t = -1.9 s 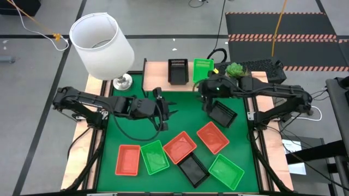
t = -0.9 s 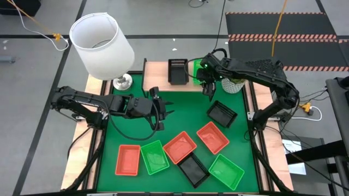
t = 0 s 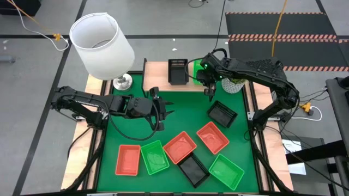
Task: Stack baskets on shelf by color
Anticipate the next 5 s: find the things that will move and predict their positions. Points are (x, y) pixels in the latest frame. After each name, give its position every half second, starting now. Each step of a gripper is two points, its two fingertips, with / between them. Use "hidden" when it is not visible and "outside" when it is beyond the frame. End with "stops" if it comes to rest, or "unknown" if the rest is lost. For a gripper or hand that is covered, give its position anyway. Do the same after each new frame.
robot's left gripper: (174, 104)/(174, 110) (174, 104)/(174, 110) (174, 104)/(174, 110) (174, 104)/(174, 110) (174, 104)/(174, 110) (174, 104)/(174, 110) (175, 122)/(174, 128) (173, 148)/(171, 155) (180, 158)/(177, 166) (173, 157)/(170, 164) (172, 149)/(169, 155)
robot's right gripper: (200, 83)/(200, 81) (201, 83)/(201, 82) (201, 83)/(201, 82) (201, 83)/(201, 82) (201, 83)/(201, 81) (201, 85)/(201, 80) (203, 100)/(204, 93) (202, 133)/(201, 125) (202, 147)/(201, 139) stops

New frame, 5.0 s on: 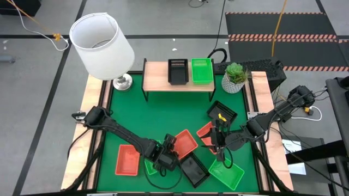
red plastic basket: (181, 145) (183, 144) (182, 144) (181, 142) (174, 128) (168, 115) (160, 90) (155, 69) stops
robot's left gripper: (172, 149)/(169, 155) (173, 152)/(170, 157) (173, 151)/(172, 153) (174, 151)/(173, 152) (171, 142)/(171, 142) (164, 127)/(164, 128) (155, 97)/(155, 97) (156, 80)/(156, 80) (154, 81)/(154, 82) (155, 79)/(155, 80) (155, 79)/(155, 80)

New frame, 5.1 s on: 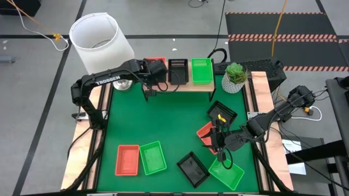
red plastic basket: (213, 138) (213, 138) (213, 138) (213, 138) (213, 138) (213, 138) (213, 138) (212, 138) (208, 138) (196, 139) (187, 129)
black plastic basket: (222, 114) (222, 114) (222, 114) (222, 114) (222, 114) (222, 114) (222, 114) (222, 114) (224, 112) (227, 108) (227, 108)
robot's left gripper: (156, 79)/(156, 80) (156, 79)/(156, 80) (156, 79)/(156, 80) (155, 79)/(155, 83) (156, 79)/(156, 83) (159, 107)/(159, 113) (164, 127)/(163, 132) (164, 129)/(164, 134) (171, 130)/(170, 135) (177, 131)/(177, 136) (179, 128)/(179, 139)
robot's right gripper: (202, 145)/(201, 138) (202, 145)/(201, 138) (202, 145)/(201, 138) (202, 145)/(201, 138) (202, 146)/(201, 138) (213, 156)/(212, 148) (223, 152)/(222, 144) (226, 147)/(224, 142) (222, 145)/(221, 144) (207, 147)/(207, 146) (198, 135)/(198, 135)

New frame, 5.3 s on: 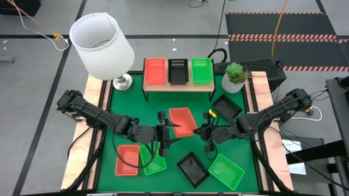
red plastic basket: (183, 122) (180, 120) (181, 119) (182, 118) (181, 119) (172, 105) (162, 80) (158, 68) stops
robot's left gripper: (181, 127)/(181, 138) (179, 123)/(179, 134) (179, 125)/(179, 132) (178, 129)/(178, 129) (176, 132)/(176, 132) (165, 121)/(165, 122) (156, 91)/(156, 92) (155, 79)/(155, 79) (151, 77)/(151, 77) stops
robot's right gripper: (193, 131)/(193, 131) (189, 129)/(189, 129) (189, 127)/(189, 127) (188, 128)/(188, 127) (188, 139)/(188, 134) (212, 150)/(210, 144) (209, 138)/(209, 132) (204, 128)/(204, 122) (202, 122)/(203, 116) stops

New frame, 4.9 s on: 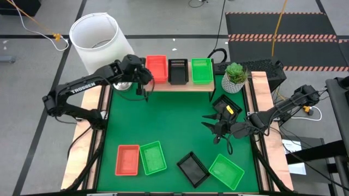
black plastic basket: (193, 170) (193, 170) (193, 170) (193, 170) (193, 170) (193, 170) (193, 170) (193, 170) (193, 170) (195, 166) (192, 161)
robot's left gripper: (153, 77)/(153, 78) (150, 79)/(149, 79) (150, 76)/(150, 80) (151, 77)/(151, 81) (156, 96)/(156, 101) (157, 109)/(157, 114) stops
robot's right gripper: (201, 122)/(202, 116) (201, 122)/(202, 116) (201, 122)/(202, 116) (201, 125)/(201, 119) (201, 136)/(201, 131) (205, 161)/(203, 155) (205, 175)/(202, 167) (209, 185)/(205, 177) (207, 184)/(204, 176) (203, 179)/(201, 174) (200, 174)/(199, 174)

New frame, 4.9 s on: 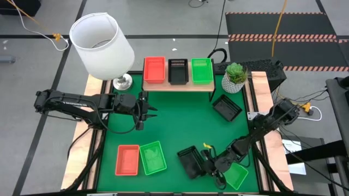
black plastic basket: (193, 162) (188, 157) (186, 124) (183, 92) (181, 76) (179, 71) (179, 69) (180, 68) (180, 68) (179, 71) (179, 72)
robot's right gripper: (200, 175)/(200, 175) (196, 168)/(196, 167) (190, 134)/(190, 134) (184, 105)/(184, 104) (183, 91)/(184, 90) (179, 84)/(179, 83) (182, 80)/(182, 79) (184, 78)/(184, 78) (184, 79)/(184, 79) (182, 81)/(182, 80) (181, 82)/(182, 79)

